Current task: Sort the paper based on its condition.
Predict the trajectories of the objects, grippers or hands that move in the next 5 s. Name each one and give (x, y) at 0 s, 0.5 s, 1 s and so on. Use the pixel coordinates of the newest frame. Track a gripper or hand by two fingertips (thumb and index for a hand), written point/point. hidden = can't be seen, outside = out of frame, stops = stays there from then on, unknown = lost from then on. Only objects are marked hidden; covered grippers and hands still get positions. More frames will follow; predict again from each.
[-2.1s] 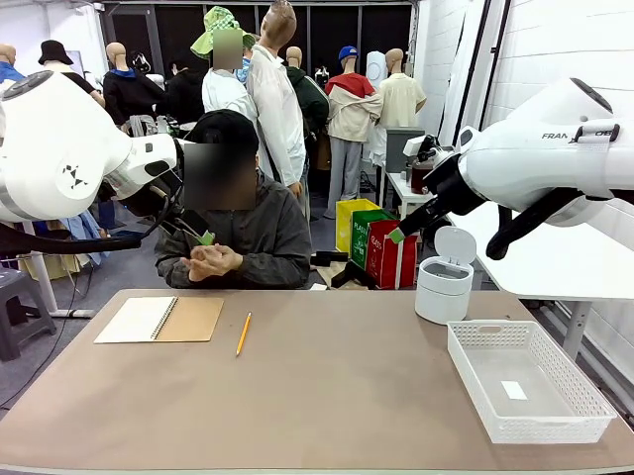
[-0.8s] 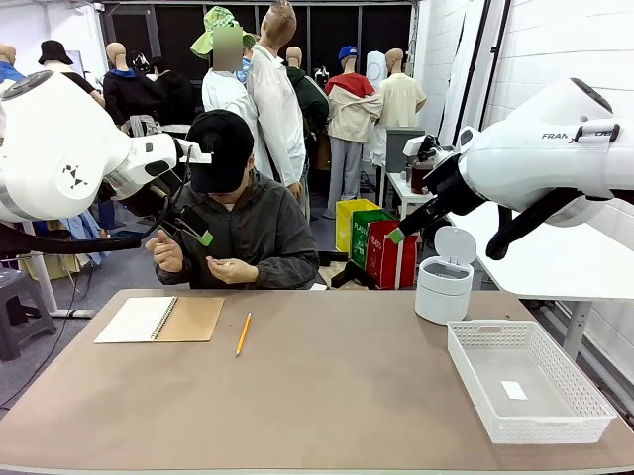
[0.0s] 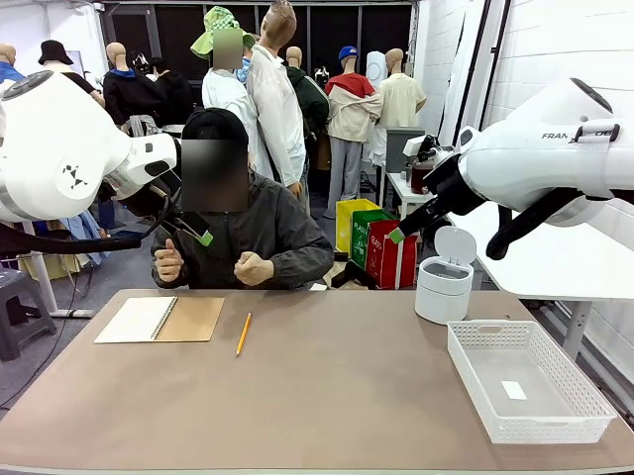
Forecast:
crumpled white paper ball: hidden (315, 335) (332, 359) (335, 365) stops
orange pencil: (244, 334) (244, 334) (244, 334) (244, 334) (244, 333) (244, 330) (183, 275) (139, 255) (127, 276) (122, 306) (125, 308)
human hand on the left: (168, 239)/(172, 252) (173, 257)/(176, 271) (175, 261)/(178, 275) (176, 261)/(179, 275) (179, 262)/(181, 276) (189, 272)/(184, 278) (178, 275)/(188, 275) (138, 262)/(144, 267) (137, 286)/(141, 293) (139, 319)/(142, 326) (139, 319)/(143, 327)
human hand on the right: (243, 254)/(236, 266) (294, 309)/(290, 323) (281, 304)/(285, 318) (259, 309)/(269, 318) (243, 317)/(257, 323) (245, 317)/(252, 322) (193, 268)/(195, 274) (164, 305)/(152, 322) (164, 307)/(152, 326) stops
robot's right gripper: (418, 226)/(393, 239) (418, 226)/(393, 239) (418, 226)/(393, 239) (418, 226)/(393, 239) (418, 226)/(393, 239) (411, 231)/(387, 246) (384, 256)/(364, 277) (375, 275)/(356, 296) (374, 275)/(355, 296) (361, 306)/(344, 328) (349, 324)/(334, 347)

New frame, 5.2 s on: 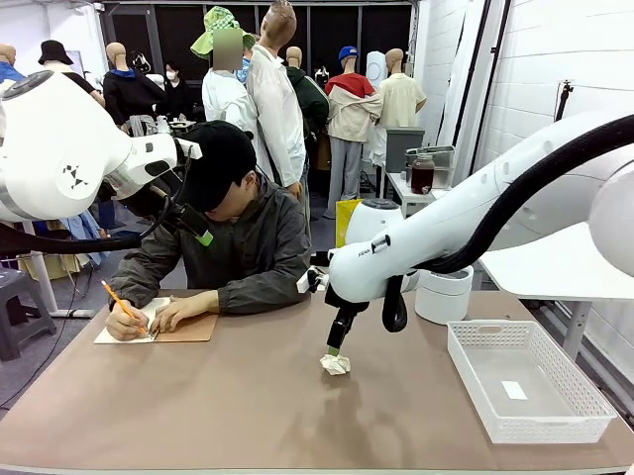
crumpled white paper ball: (335, 364) (335, 364) (335, 364) (335, 364) (335, 364) (335, 364) (336, 364) (339, 347) (398, 262) (417, 260) (425, 259)
human hand on the left: (140, 320)/(144, 328) (139, 320)/(144, 328) (139, 320)/(142, 328) (138, 320)/(141, 328) (138, 320)/(140, 328) (138, 320)/(140, 328) (138, 320)/(139, 328) (135, 320)/(136, 328) stops
robot's right gripper: (346, 331)/(332, 354) (342, 344)/(330, 367) (341, 350)/(330, 373) (341, 349)/(330, 372) (341, 351)/(330, 374) (338, 358)/(331, 374) (337, 365)/(333, 373) (339, 350)/(338, 352) (394, 268)/(393, 270) (415, 261)/(414, 264) (418, 260)/(417, 262)

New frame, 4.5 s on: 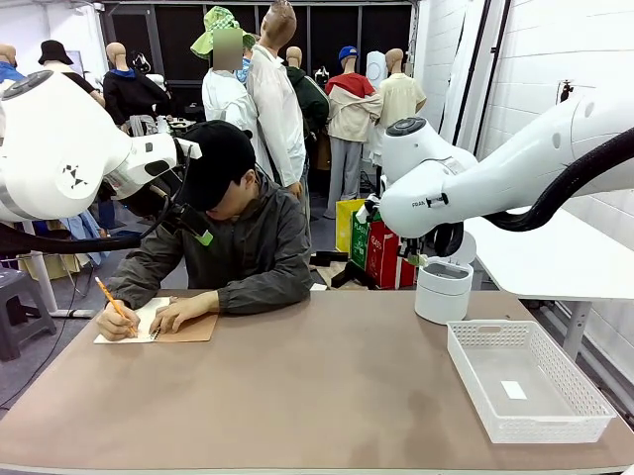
crumpled white paper ball: (417, 260) (425, 259) (431, 258) (435, 258) (438, 259) (439, 264) (439, 268) (440, 271) hidden hidden hidden
robot's right gripper: (415, 261)/(414, 264) (418, 260)/(417, 262) (434, 258)/(433, 260) (435, 255)/(434, 257) (438, 256)/(437, 258) (442, 260)/(441, 262) (445, 259)/(442, 265) (449, 251)/(438, 271) stops

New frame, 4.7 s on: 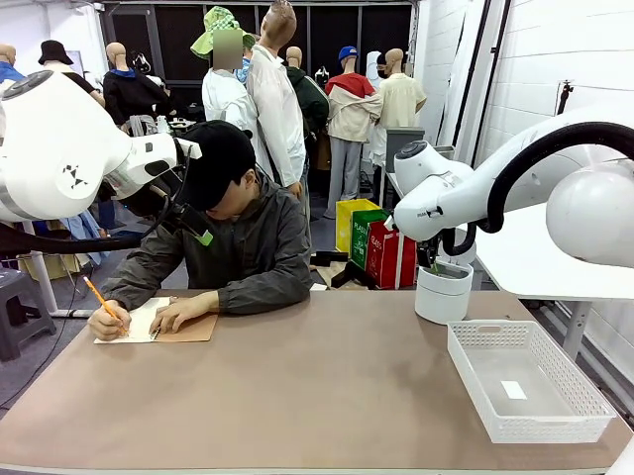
robot's right gripper: (448, 247)/(434, 270) (448, 247)/(434, 270) (440, 245)/(424, 267) (406, 241)/(390, 262) (386, 242)/(371, 264) (390, 235)/(376, 256) (390, 223)/(376, 243) (385, 216)/(372, 235) stops

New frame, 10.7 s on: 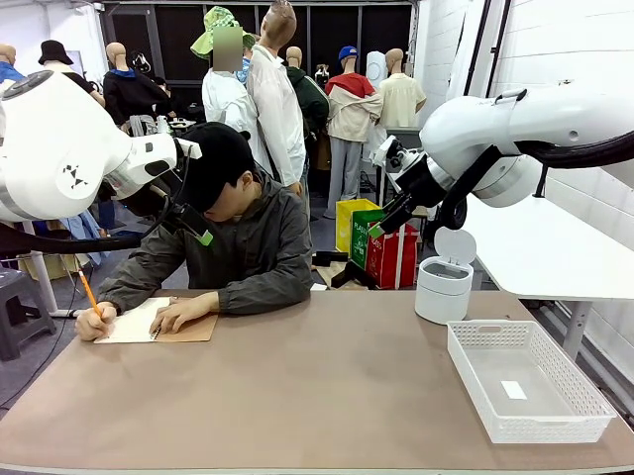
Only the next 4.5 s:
orange pencil: (94, 304) (94, 304) (92, 304) (89, 304) (90, 304) (89, 304) (88, 304) (132, 304) (157, 313) (223, 327)
human hand on the left: (104, 319)/(106, 330) (103, 319)/(104, 330) (101, 319)/(103, 330) (99, 320)/(101, 331) (99, 320)/(100, 331) (98, 320)/(99, 331) (97, 320)/(98, 331) (124, 314)/(118, 319) (134, 317)/(113, 319) (145, 329)/(138, 332)
human hand on the right: (160, 310)/(150, 332) (160, 310)/(150, 332) (160, 310)/(150, 332) (160, 310)/(150, 332) (160, 310)/(150, 332) (160, 310)/(150, 332) (160, 310)/(150, 332) (167, 291)/(155, 318) (167, 303)/(166, 312) (224, 316)/(229, 322)

